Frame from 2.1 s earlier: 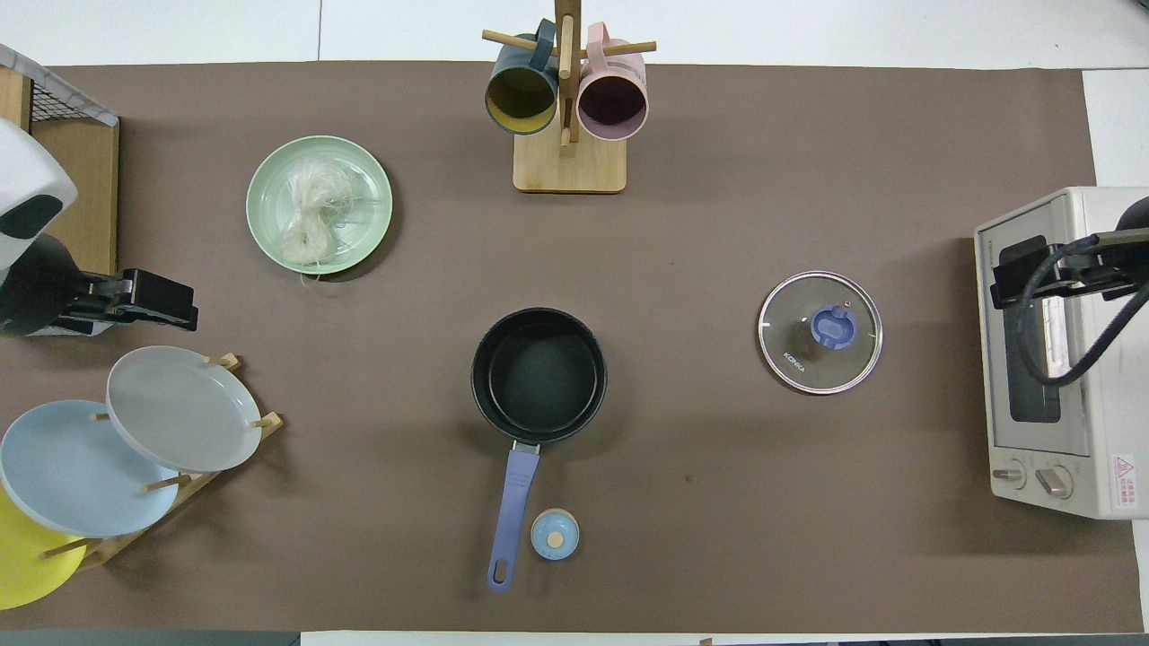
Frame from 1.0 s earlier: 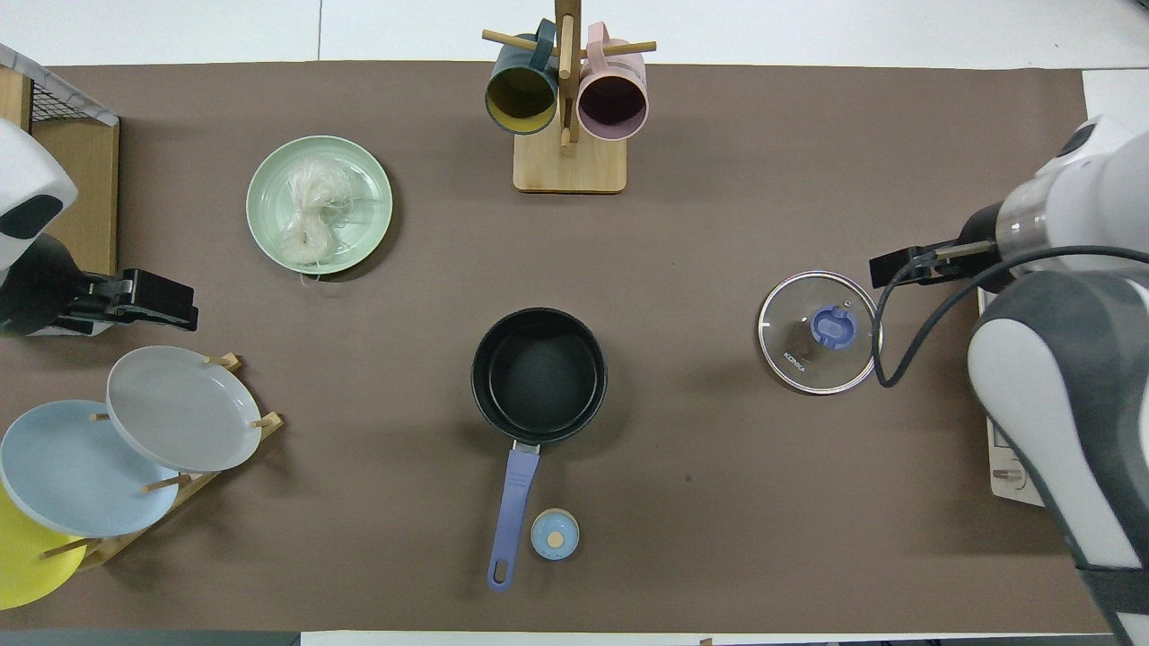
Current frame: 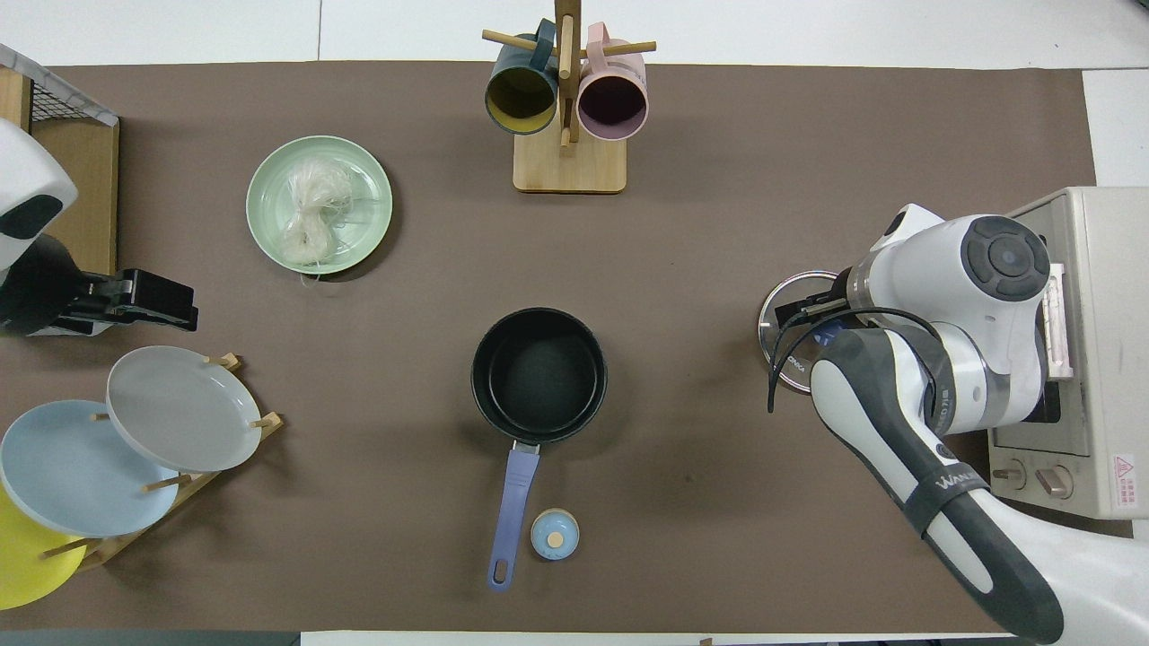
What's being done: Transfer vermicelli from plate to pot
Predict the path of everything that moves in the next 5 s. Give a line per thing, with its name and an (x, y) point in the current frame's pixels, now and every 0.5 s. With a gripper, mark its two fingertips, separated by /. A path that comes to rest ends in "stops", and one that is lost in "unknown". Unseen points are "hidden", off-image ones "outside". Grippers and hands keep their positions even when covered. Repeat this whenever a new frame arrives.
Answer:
robot's left gripper: (181, 317)/(80, 320) (181, 317)/(80, 320) (181, 317)/(80, 320) (181, 317)/(80, 320) (181, 317)/(80, 320) (181, 322)/(80, 326) (227, 285)/(138, 289) (340, 244)/(278, 234) (330, 222)/(270, 202) (333, 223)/(276, 198) (317, 214)/(298, 206)
robot's right gripper: (849, 301)/(788, 318) (847, 304)/(788, 320) (848, 306)/(789, 322) (843, 308)/(793, 322) (842, 310)/(796, 322) (838, 313)/(799, 324) (839, 305)/(798, 317) (857, 284)/(813, 297) (847, 285)/(799, 299) (854, 295)/(803, 310) (855, 296)/(803, 311)

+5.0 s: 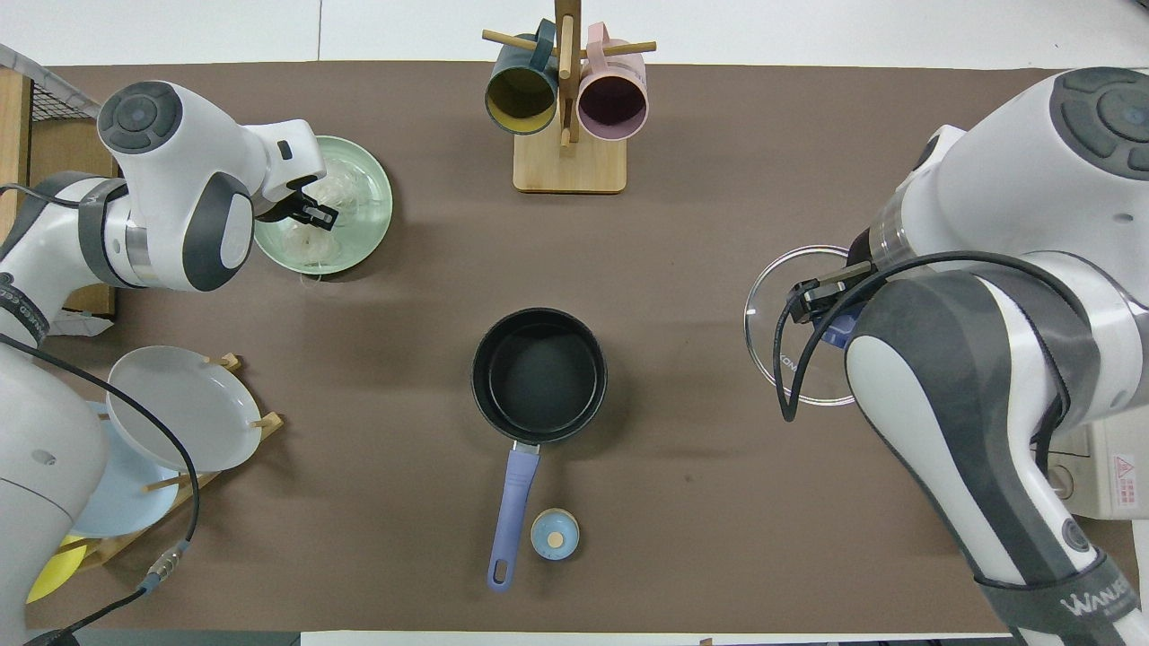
white vermicelli bundle: (316, 208) (316, 206) (391, 268) (465, 331) (535, 388) (531, 375) (526, 373) hidden hidden hidden hidden
glass lid with blue knob: (826, 325) (824, 327) (816, 329) (808, 332) (800, 334) (779, 339) (619, 384) (535, 394) (535, 383) stops
robot's left gripper: (320, 217)/(296, 207) (310, 206)/(292, 204) (497, 350)/(475, 348) (554, 407)/(536, 406) (537, 374)/(518, 373) (465, 298)/(403, 300) (309, 249)/(221, 255) (204, 285)/(107, 286) (207, 299)/(111, 300) (199, 308)/(102, 310) (197, 307)/(100, 311)
robot's right gripper: (855, 296)/(803, 311) (845, 300)/(793, 314) (836, 303)/(784, 316) (829, 305)/(777, 319) (829, 305)/(776, 319) (813, 310)/(760, 322) (644, 367)/(588, 369) (561, 378)/(511, 379) (561, 372)/(511, 371) (560, 380)/(512, 378) (559, 383)/(512, 380)

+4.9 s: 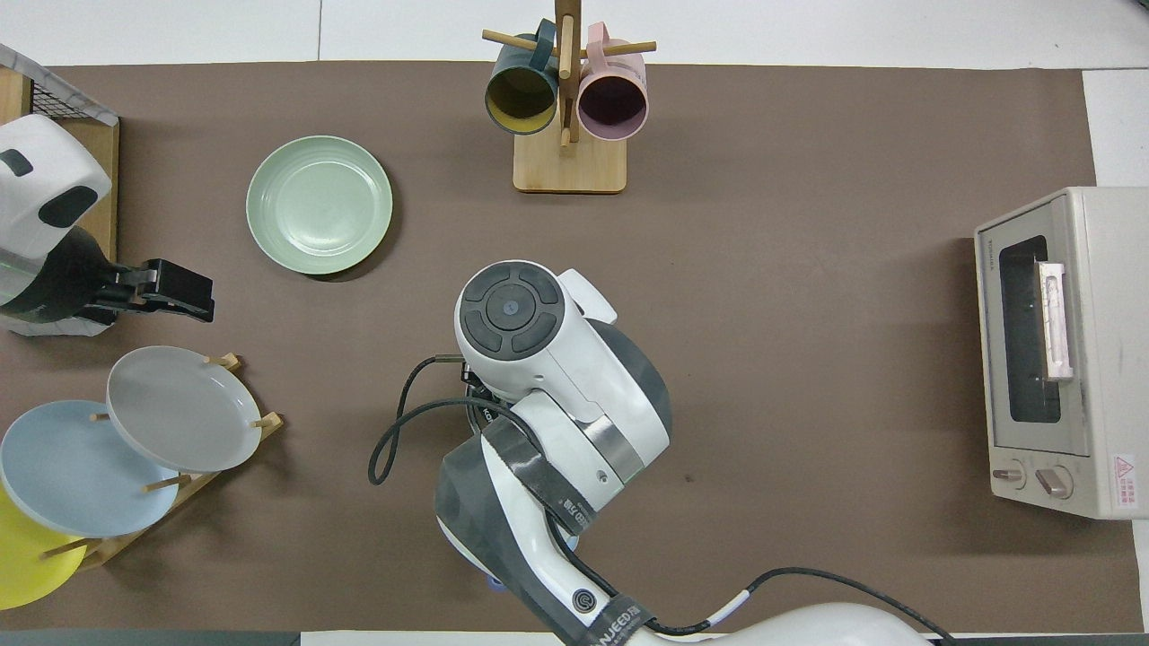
robot's right gripper: (558, 383)/(511, 381) (570, 370)/(522, 366) (562, 368)/(515, 364) (560, 367)/(513, 364) (562, 363)/(515, 362) (558, 357)/(511, 356) (551, 348)/(517, 347) (543, 340)/(531, 339) (604, 305)/(539, 303) (779, 272)/(696, 272) (979, 298)/(879, 300)

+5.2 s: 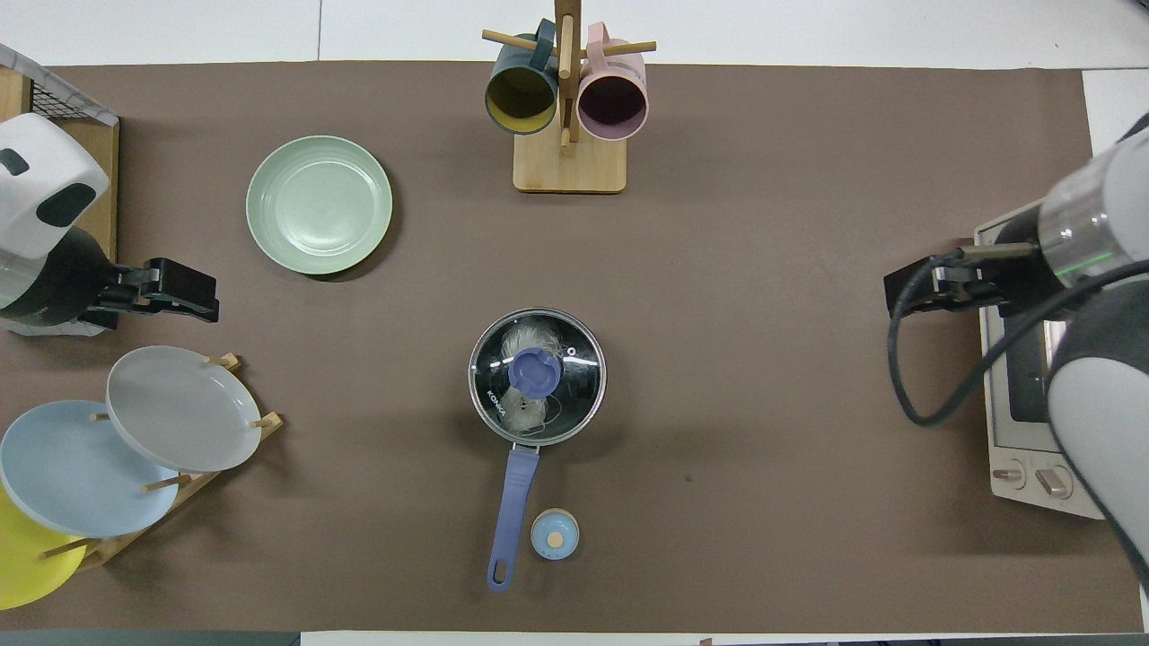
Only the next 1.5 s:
robot's right gripper: (1037, 313)/(933, 314) (1084, 307)/(980, 307) (1093, 305)/(990, 307) (1095, 307)/(991, 309)

